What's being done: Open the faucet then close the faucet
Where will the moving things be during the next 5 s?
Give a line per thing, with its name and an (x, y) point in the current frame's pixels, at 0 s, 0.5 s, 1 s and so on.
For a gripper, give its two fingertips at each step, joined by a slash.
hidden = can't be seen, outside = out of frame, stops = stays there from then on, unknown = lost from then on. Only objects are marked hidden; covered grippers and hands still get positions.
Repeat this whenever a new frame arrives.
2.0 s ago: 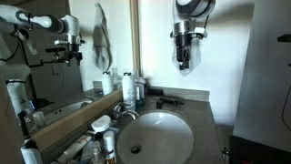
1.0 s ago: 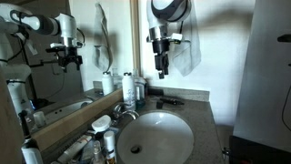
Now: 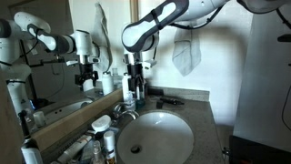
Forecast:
gripper: (141, 92)/(136, 97) (133, 94)/(127, 100) (132, 97)/(126, 103) (131, 100)/(125, 106) (131, 103)/(127, 108) (130, 105)/(128, 107) (129, 105)/(128, 107) (125, 102)/(123, 104) stops

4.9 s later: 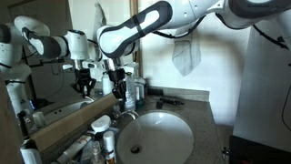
gripper: (124, 102)/(123, 104) (124, 102)/(123, 104) (124, 102)/(123, 104) (124, 102)/(123, 104) (124, 102)/(123, 104) (125, 102)/(123, 104) (126, 102)/(124, 105) (128, 104)/(126, 106) (129, 105)/(128, 107) stops

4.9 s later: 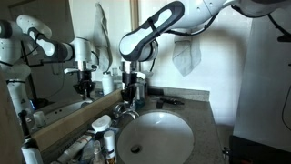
gripper: (130, 106)/(128, 108) (131, 106)/(128, 108) (131, 106)/(129, 108) (131, 106)/(129, 108) (130, 107)/(128, 108) (130, 107)/(129, 108) (131, 107)/(129, 108) (132, 107)/(130, 109) (155, 126)/(154, 129) (157, 119)/(152, 125) (149, 98)/(143, 104)

